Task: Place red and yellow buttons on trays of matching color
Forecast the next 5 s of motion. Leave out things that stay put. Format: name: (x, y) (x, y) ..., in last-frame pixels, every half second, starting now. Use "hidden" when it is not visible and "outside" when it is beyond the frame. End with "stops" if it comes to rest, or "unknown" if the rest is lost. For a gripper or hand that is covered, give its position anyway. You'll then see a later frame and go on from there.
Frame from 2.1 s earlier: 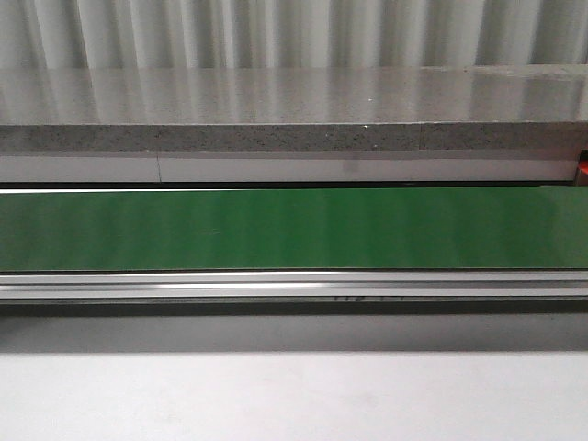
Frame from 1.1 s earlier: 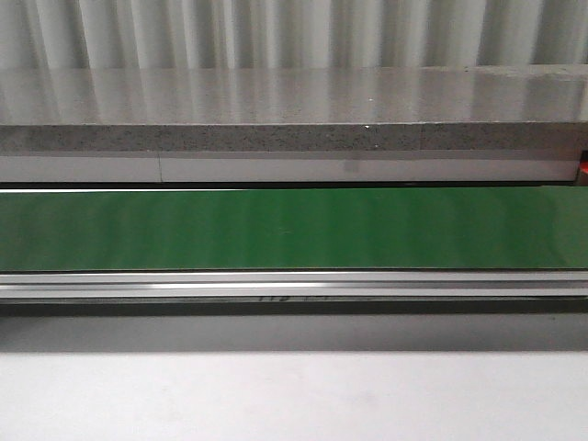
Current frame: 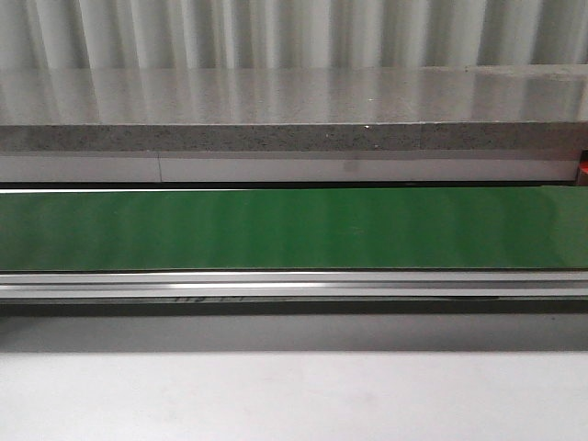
red mushroom push button: hidden hidden hidden hidden hidden (11, 194) (41, 193) (70, 193) (103, 192) (140, 192) (173, 192)

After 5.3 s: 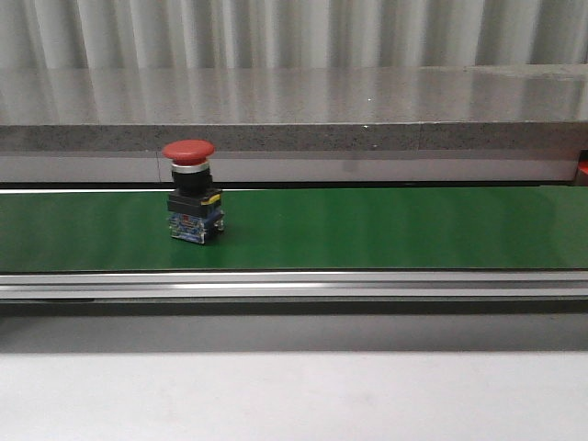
red mushroom push button: (194, 191) (229, 191) (265, 191) (301, 190) (340, 190) (377, 190) (411, 190) (447, 189) (482, 189) (518, 189) (556, 188)
yellow mushroom push button: hidden hidden hidden hidden (0, 200) (10, 196) (33, 193) (66, 193) (99, 192) (135, 192) (171, 191)

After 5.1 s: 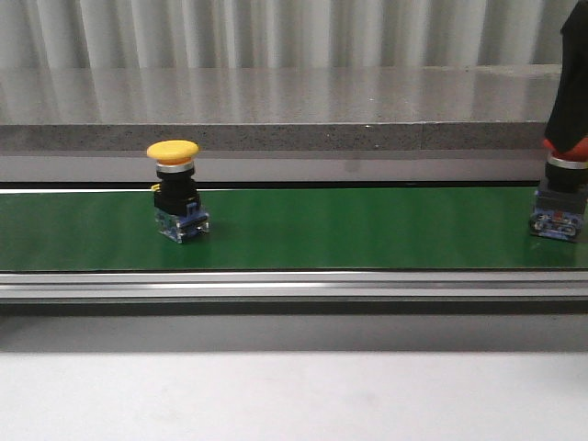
yellow mushroom push button: (178, 191) (214, 191) (250, 191) (283, 191) (316, 190) (350, 190) (384, 190) (417, 189) (451, 189) (484, 189) (521, 188)

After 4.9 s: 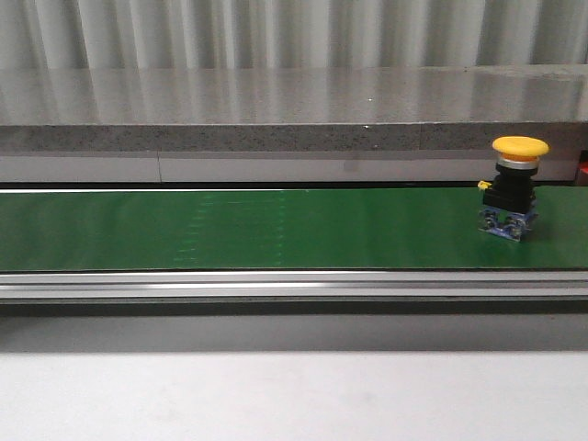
yellow mushroom push button: (514, 188) (552, 188) (576, 187) hidden hidden hidden hidden hidden hidden hidden hidden

